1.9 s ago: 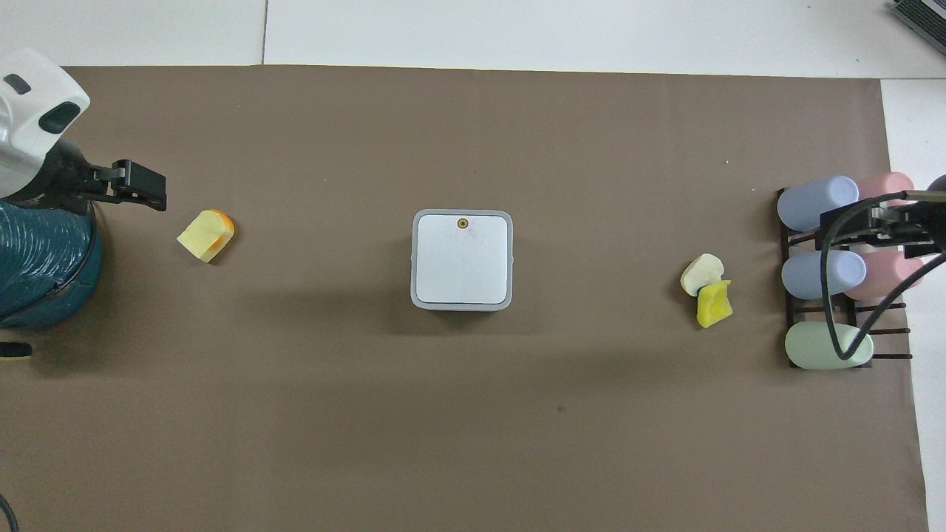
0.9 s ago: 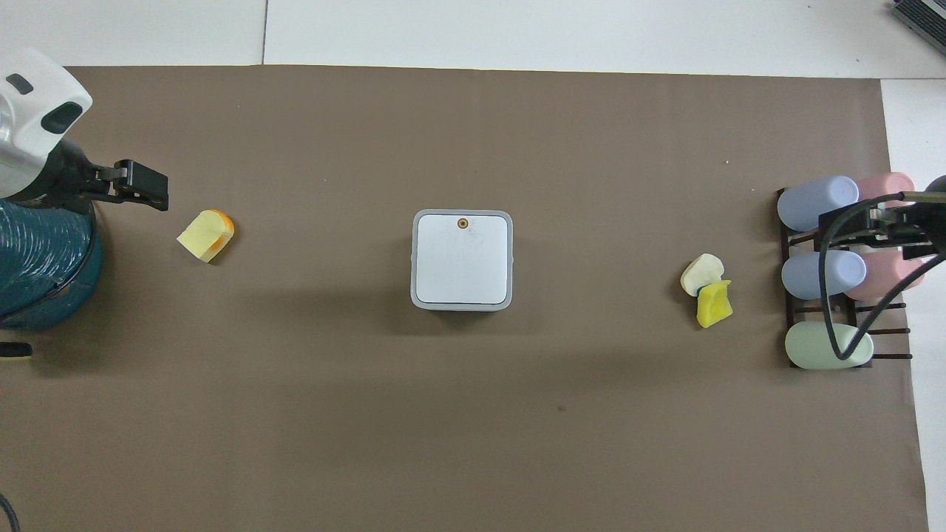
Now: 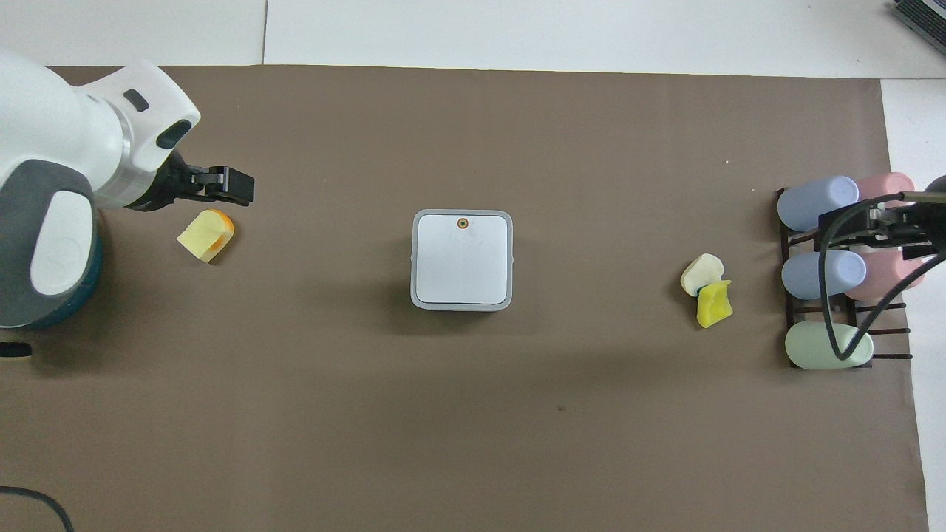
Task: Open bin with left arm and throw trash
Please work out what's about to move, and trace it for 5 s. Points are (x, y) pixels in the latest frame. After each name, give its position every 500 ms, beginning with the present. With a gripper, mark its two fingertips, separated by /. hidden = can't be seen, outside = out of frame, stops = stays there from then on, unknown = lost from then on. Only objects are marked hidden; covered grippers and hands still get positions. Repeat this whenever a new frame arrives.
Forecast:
white bin lid: (463, 259) (463, 259) (463, 259) (463, 259) (463, 259) (463, 264) (463, 287) stops
cream-white scrap: (702, 273) (702, 273) (702, 273) (702, 273) (702, 273) (702, 273) (702, 273) hidden (690, 210) (636, 206) (530, 223)
bright yellow scrap: (714, 303) (714, 303) (714, 303) (714, 303) (714, 303) (714, 303) (714, 303) (714, 303) (668, 238) (664, 221) hidden
robot's left gripper: (300, 193)/(261, 195) (414, 207)/(396, 211) (449, 219)/(436, 221) (467, 226)/(456, 228) (468, 226)/(457, 227) (422, 193)/(410, 196) (366, 180)/(349, 185) (275, 185)/(227, 197) (231, 209)/(174, 216) (217, 222)/(162, 225) (233, 230)/(182, 232)
robot's right gripper: (900, 243)/(818, 235) (853, 240)/(780, 234) (781, 224)/(724, 238) (726, 234)/(681, 253) (719, 245)/(677, 267) (716, 255)/(674, 277) (706, 262)/(679, 277) (698, 266)/(689, 270) (695, 206)/(685, 208) (624, 191)/(614, 191) (521, 202)/(512, 198)

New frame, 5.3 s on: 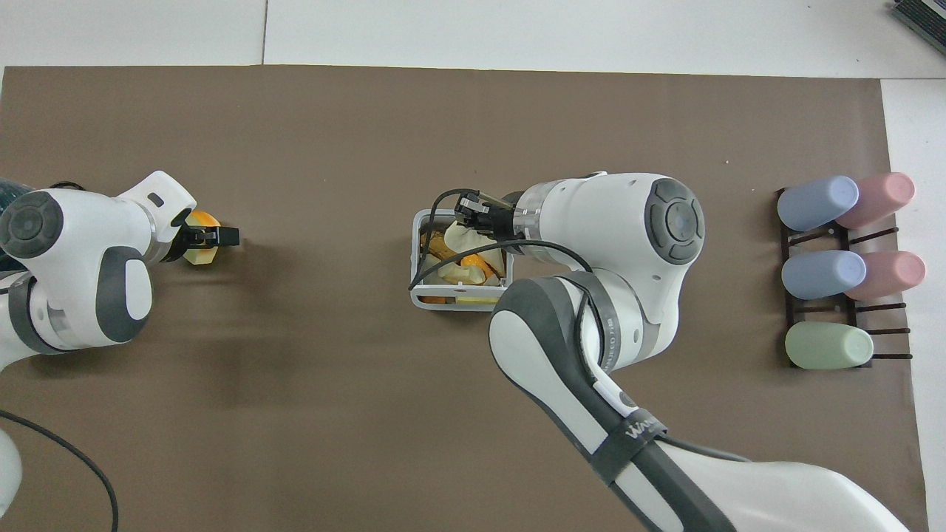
yellow chunk with orange crust: (201, 236) (195, 242) (193, 229) (203, 208) (293, 204) (356, 206) (370, 208) (438, 243) (449, 255) (438, 253) (438, 253)
bright yellow scrap: hidden (665, 220) hidden (665, 220) (665, 218) (666, 216) (668, 215) (671, 212) (649, 205) (630, 201) (560, 194)
robot's left gripper: (232, 236)/(182, 239) (222, 242)/(187, 243) (208, 228)/(203, 228) (233, 200)/(227, 200) (321, 201)/(315, 203) (370, 204)/(364, 206) (407, 213)/(401, 215) (465, 235)/(433, 247) (481, 233)/(425, 254) (384, 186)/(331, 213) (247, 182)/(187, 196)
robot's right gripper: (472, 226)/(463, 221) (478, 238)/(449, 223) (541, 210)/(489, 186) (700, 194)/(647, 199) (695, 212)/(648, 229) (682, 216)/(647, 232) (664, 224)/(662, 225) (658, 217)/(655, 217) (644, 215)/(642, 215) (588, 200)/(586, 199) (462, 224)/(460, 223)

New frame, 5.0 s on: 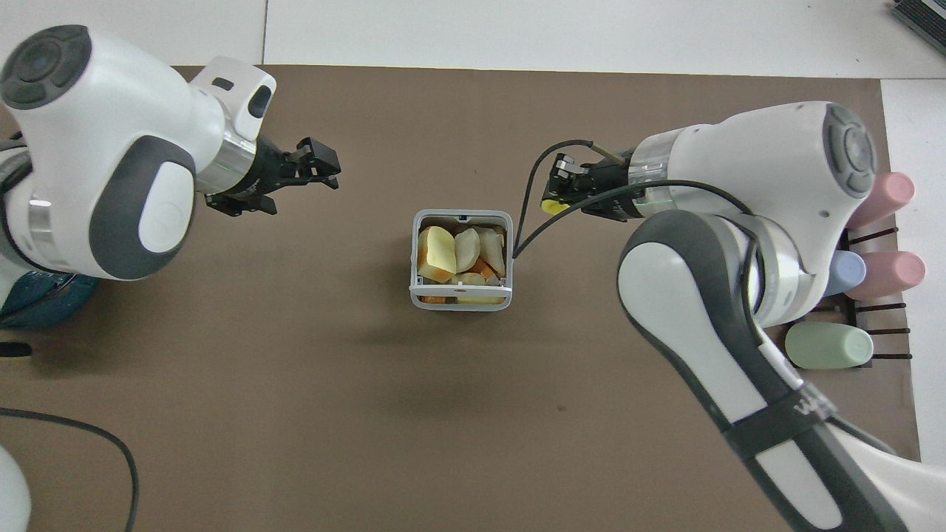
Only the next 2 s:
bright yellow scrap: (560, 194) (461, 238) (460, 242) (473, 248) (473, 248)
robot's left gripper: (247, 182)/(187, 196) (190, 187)/(121, 185) (176, 196)/(105, 192) (152, 204)/(79, 197) (139, 208)/(64, 201)
robot's right gripper: (462, 224)/(460, 223) (465, 248)/(447, 236) (486, 254)/(439, 225) (628, 186)/(570, 164) (790, 179)/(718, 166)

